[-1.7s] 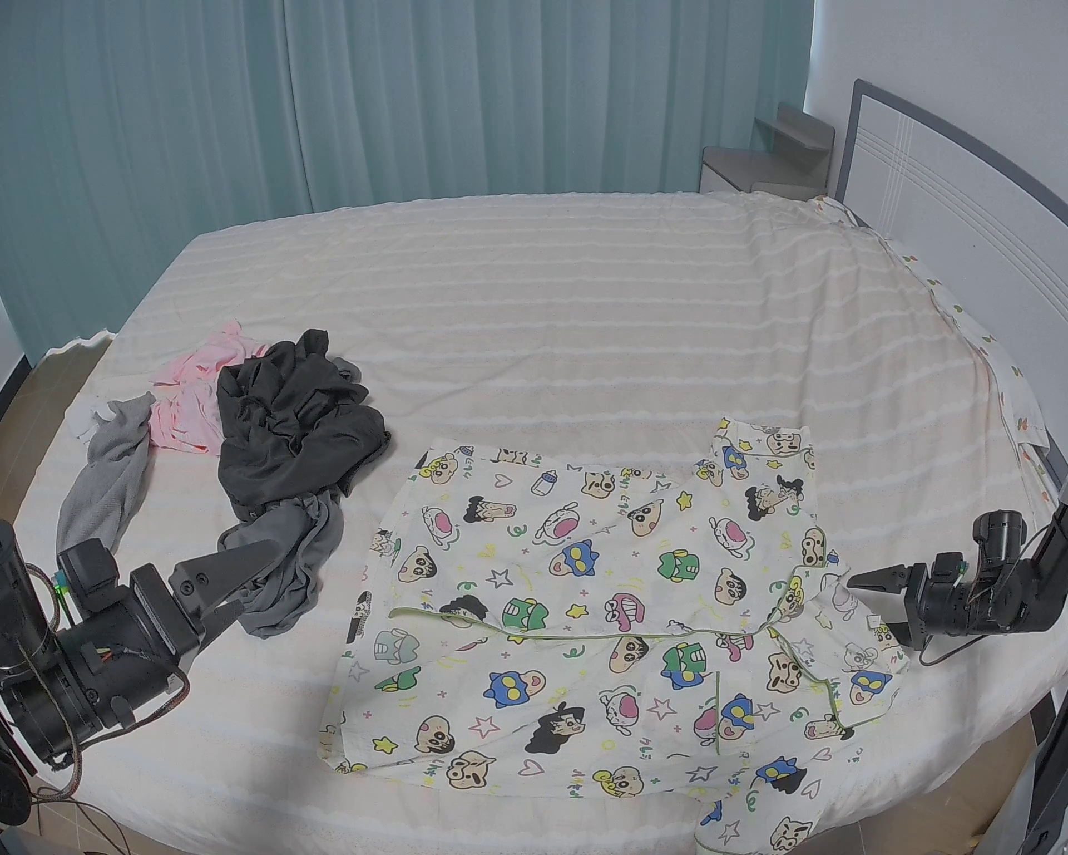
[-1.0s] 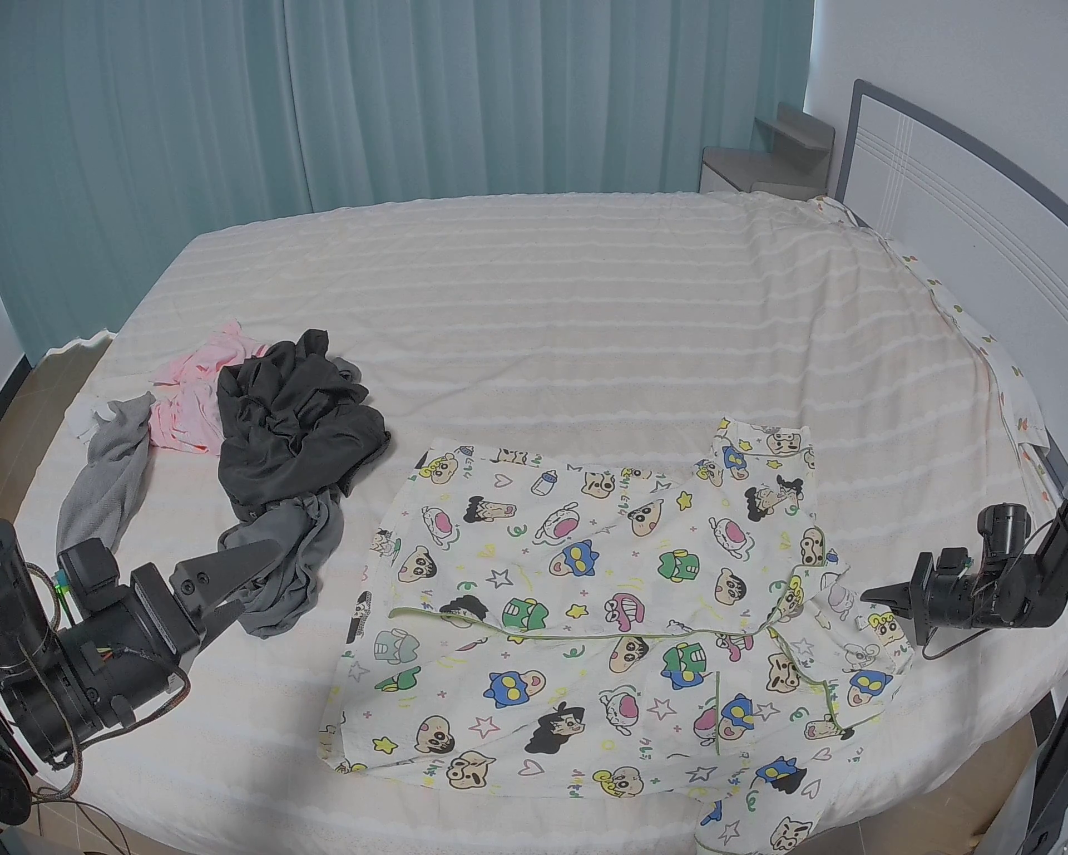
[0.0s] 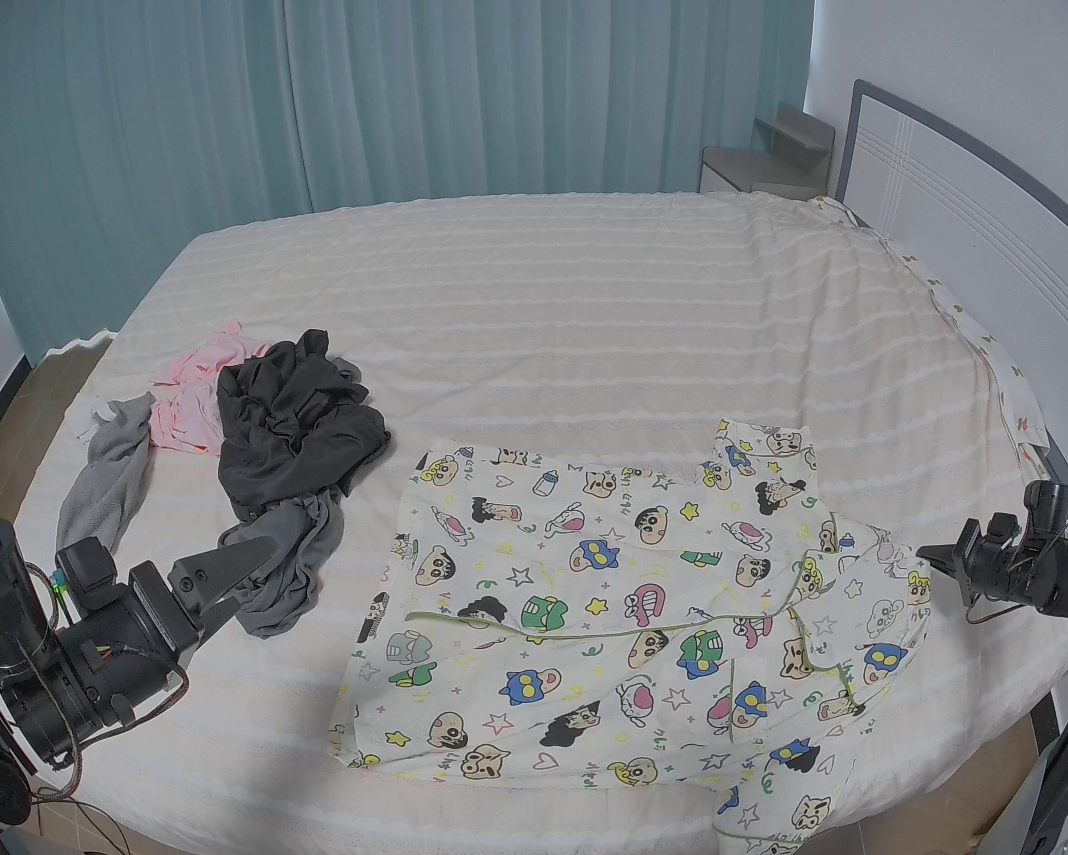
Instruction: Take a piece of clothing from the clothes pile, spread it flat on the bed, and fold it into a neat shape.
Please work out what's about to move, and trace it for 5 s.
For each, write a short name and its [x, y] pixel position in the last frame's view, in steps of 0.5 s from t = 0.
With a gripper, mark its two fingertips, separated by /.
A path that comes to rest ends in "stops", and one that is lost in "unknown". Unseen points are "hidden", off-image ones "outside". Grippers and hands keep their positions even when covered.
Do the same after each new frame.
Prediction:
robot's left gripper: [230, 601]/[261, 544] [268, 647]/[312, 599] [320, 729]/[387, 691] [363, 719]/[420, 663] [405, 691]/[409, 686] [398, 643]/[401, 640] [376, 578]/[379, 575] [352, 593]/[354, 591] [381, 631]/[386, 626] [376, 647]/[429, 600] [416, 633]/[418, 631]
robot's right gripper: [920, 546]/[921, 548] [920, 531]/[931, 556] [913, 515]/[933, 559] [905, 514]/[926, 557] [901, 516]/[923, 559] [899, 517]/[920, 558] stops

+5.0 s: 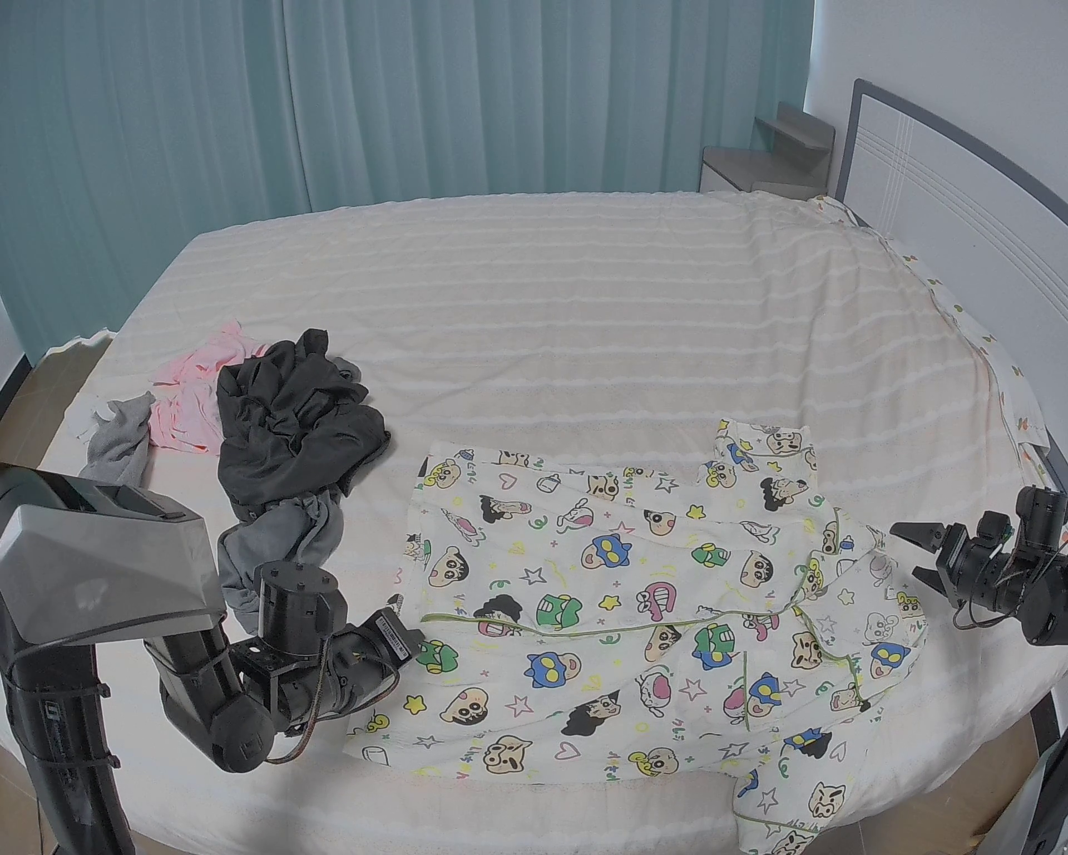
white cartoon-print pajama shirt: [647, 626] [646, 625] [646, 625] [646, 625] [646, 612] [645, 582] [644, 551] stops
robot's left gripper: [416, 633]/[418, 631] [408, 595]/[410, 593] [387, 575]/[406, 559] [353, 607]/[408, 568] [335, 664]/[390, 622] [346, 696]/[402, 652] [360, 693]/[414, 641] [378, 652]/[428, 598] [399, 630]/[403, 626] [391, 626]/[393, 623] [389, 626]/[391, 623]
robot's right gripper: [894, 523]/[916, 563] [894, 524]/[916, 564] [894, 524]/[916, 564] [897, 516]/[920, 557] [893, 559]/[917, 599] [876, 628]/[901, 659] [872, 638]/[897, 669] [870, 642]/[895, 672] [846, 660]/[874, 686] [788, 687]/[828, 707] [763, 698]/[800, 715]

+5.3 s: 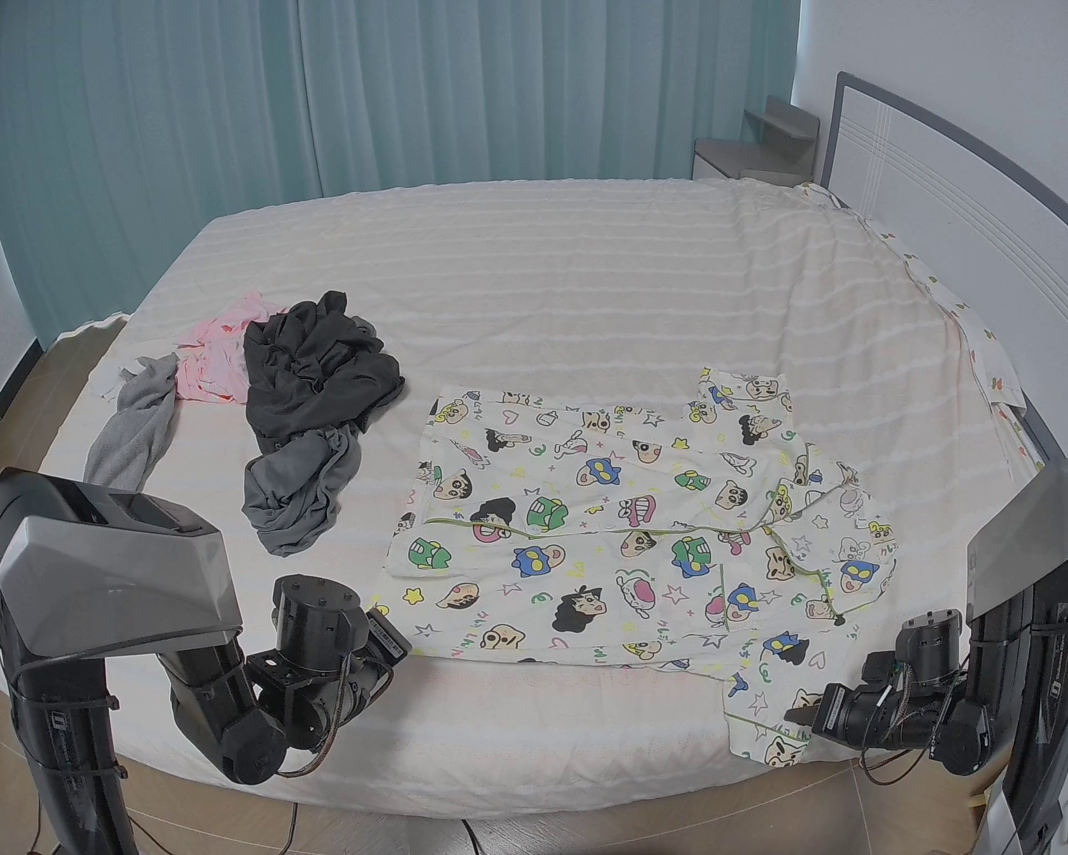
white cartoon-print pajama shirt: [643, 543] [643, 547] [643, 552] [643, 560] [643, 568] [641, 568] [641, 568] [641, 579] [641, 630] [644, 673] [644, 675]
robot's left gripper: [383, 631]/[386, 629] [378, 638]/[380, 636] [379, 671]/[381, 669] [374, 704]/[377, 702] [375, 726]/[379, 725] [374, 729]/[377, 728] [355, 696]/[358, 694] [349, 610]/[352, 608] [374, 573]/[377, 572] [375, 591]/[378, 589] [379, 601]/[382, 600]
robot's right gripper: [787, 708]/[790, 709] [803, 719]/[805, 720] [828, 714]/[831, 715] [839, 725]/[842, 725] [856, 737]/[858, 737] [844, 736]/[871, 742] [857, 694]/[905, 708] [893, 529]/[934, 560] [876, 482]/[911, 526] [845, 414]/[878, 467] [801, 433]/[840, 475]

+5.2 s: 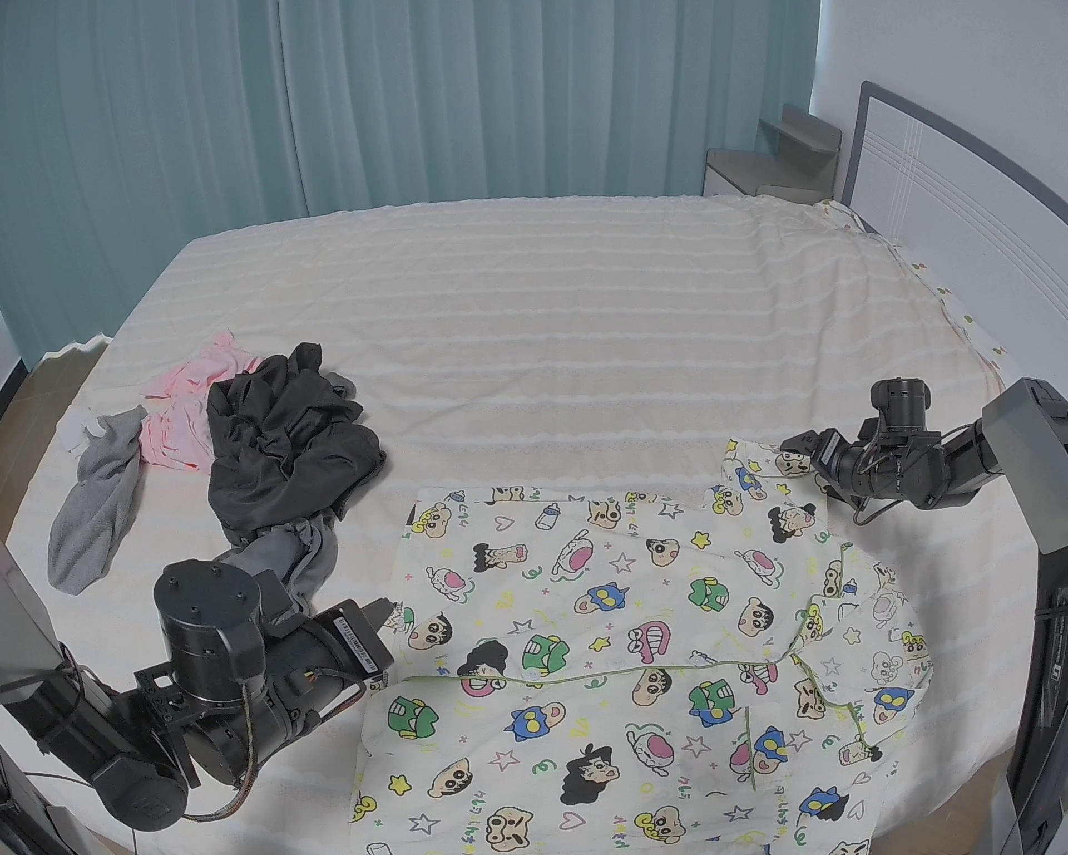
robot's left gripper: [379, 602]/[382, 601] [378, 606]/[381, 604] [378, 606]/[382, 604] [379, 606]/[382, 604] [376, 573]/[379, 571] [373, 493]/[401, 474] [383, 520]/[449, 485] [406, 521]/[463, 491] [429, 503]/[432, 502] [411, 466]/[414, 465] [377, 468]/[420, 441]
robot's right gripper: [783, 441]/[824, 481] [796, 459]/[798, 461] [804, 396]/[806, 397] [801, 386]/[803, 387] [789, 399]/[833, 434] [814, 439]/[859, 477] [848, 465]/[884, 509] [842, 492]/[877, 536] [839, 496]/[874, 540] stops

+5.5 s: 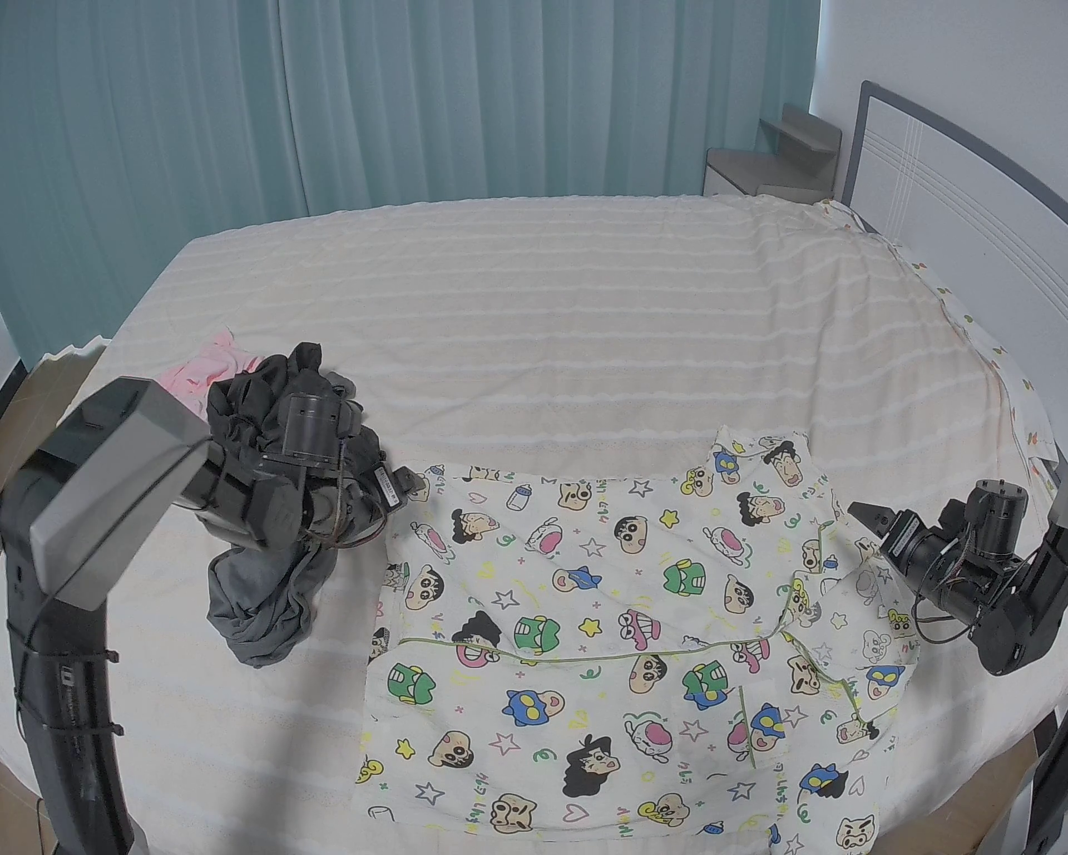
white cartoon-print pajama shirt: [636, 661] [635, 630] [634, 598] [633, 573] [632, 548] [632, 548] [632, 548] [630, 548] [629, 548] [628, 550] [626, 556]
robot's left gripper: [355, 520]/[416, 482] [350, 631]/[417, 580] [352, 712]/[419, 660] [374, 703]/[435, 648] [391, 682]/[448, 627] [410, 653]/[430, 633] [401, 661]/[404, 658] [391, 666]/[393, 663] [387, 666]/[390, 663] [388, 665]/[391, 663] [384, 680]/[387, 678]
robot's right gripper: [853, 500]/[888, 543] [850, 535]/[888, 573] [848, 596]/[884, 631] [852, 589]/[888, 623] [849, 590]/[885, 624] [849, 590]/[884, 624] [845, 595]/[882, 626] [823, 673]/[869, 690] [802, 690]/[850, 692] [804, 708]/[807, 708] [815, 726]/[818, 726]

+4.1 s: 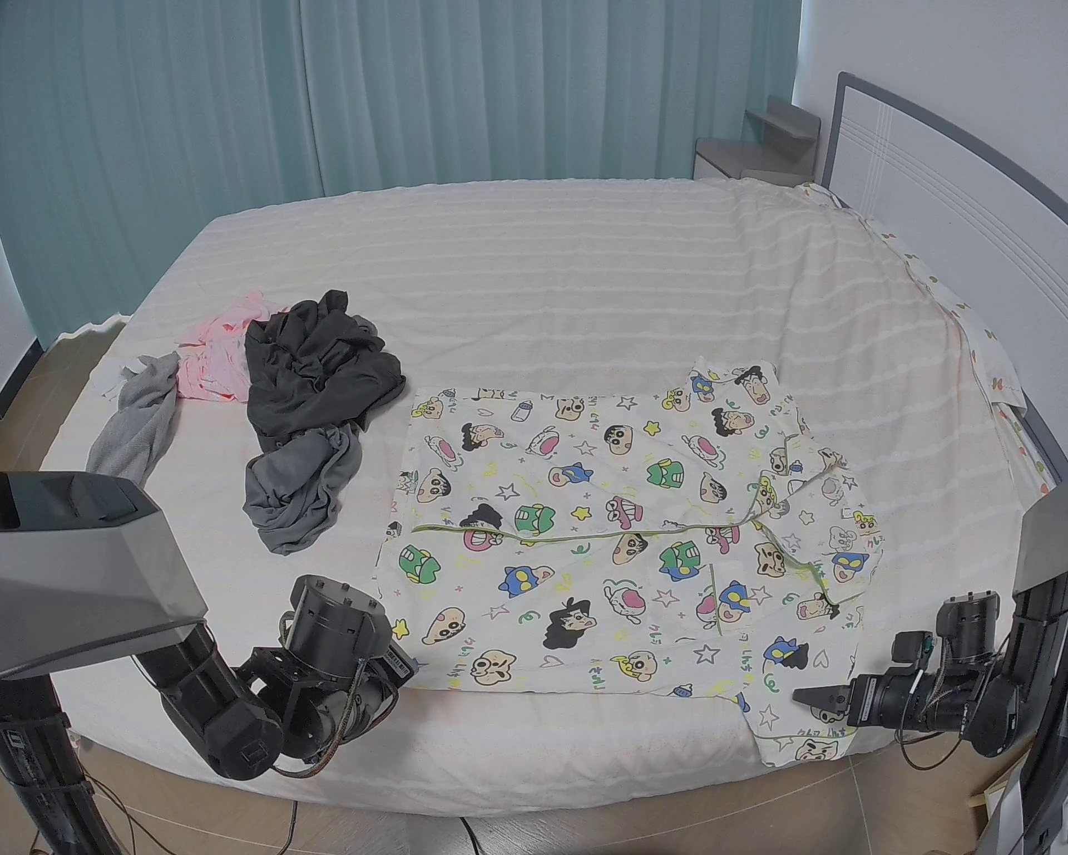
white cartoon-print pajama shirt: [629, 548] [628, 550] [626, 558] [628, 571] [630, 585] [633, 575] [637, 544] [637, 533] stops
robot's left gripper: [387, 665]/[390, 663] [388, 666]/[390, 664] [384, 684]/[387, 682] [383, 706]/[386, 704] [385, 737]/[388, 735] [404, 689]/[407, 687] [428, 602]/[431, 600] [427, 561]/[430, 558] [417, 555]/[420, 553] [412, 553]/[415, 551] [388, 573]/[445, 518]
robot's right gripper: [797, 688]/[845, 689] [805, 708]/[807, 708] [818, 727]/[821, 727] [830, 740]/[833, 740] [838, 759]/[840, 759] [848, 700]/[851, 700] [855, 614]/[857, 615] [852, 569]/[854, 570] [849, 541]/[851, 543] stops

